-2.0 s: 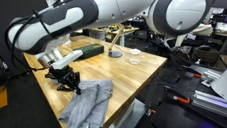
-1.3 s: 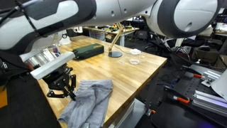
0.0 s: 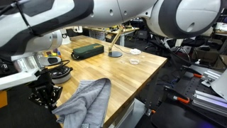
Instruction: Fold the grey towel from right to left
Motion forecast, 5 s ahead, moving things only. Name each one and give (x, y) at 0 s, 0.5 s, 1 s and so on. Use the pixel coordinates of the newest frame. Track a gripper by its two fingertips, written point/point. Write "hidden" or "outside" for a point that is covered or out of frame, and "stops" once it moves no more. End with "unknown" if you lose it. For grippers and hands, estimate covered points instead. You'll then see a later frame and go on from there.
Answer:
gripper: (55, 111)/(54, 111) (60, 101)/(59, 101) (60, 100)/(59, 101) (59, 97)/(58, 98) (57, 95)/(56, 96) (59, 91)/(58, 91) (63, 84)/(62, 84) (61, 87)/(61, 87) (59, 90)/(58, 90) (59, 90)/(58, 90) (63, 85)/(62, 85)

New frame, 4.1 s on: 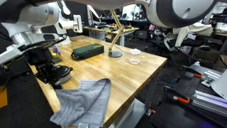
grey towel: (83, 104) (83, 104) (83, 104) (85, 104) (84, 103) (83, 104) (84, 104) (84, 105) (84, 105) (85, 105) (87, 105)
gripper: (59, 90)/(58, 90) (59, 90)/(59, 90) (63, 84)/(62, 84) (72, 82)/(71, 82) (67, 92)/(67, 92) (65, 93)/(65, 93) (66, 93)/(66, 93) (67, 91)/(67, 91) (68, 98)/(68, 98) (85, 110)/(85, 111) (96, 114)/(96, 115)

